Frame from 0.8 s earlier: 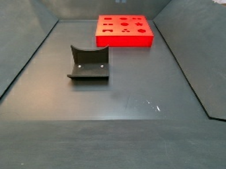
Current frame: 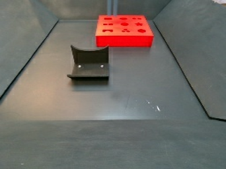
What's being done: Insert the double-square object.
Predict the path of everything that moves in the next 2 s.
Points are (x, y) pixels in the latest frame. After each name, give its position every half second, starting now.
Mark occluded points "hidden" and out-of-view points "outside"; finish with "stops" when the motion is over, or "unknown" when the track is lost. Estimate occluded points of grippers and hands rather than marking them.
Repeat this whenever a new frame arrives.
blue-grey double-square peg: (112, 7) (109, 8) (107, 10) (108, 10) (109, 11)

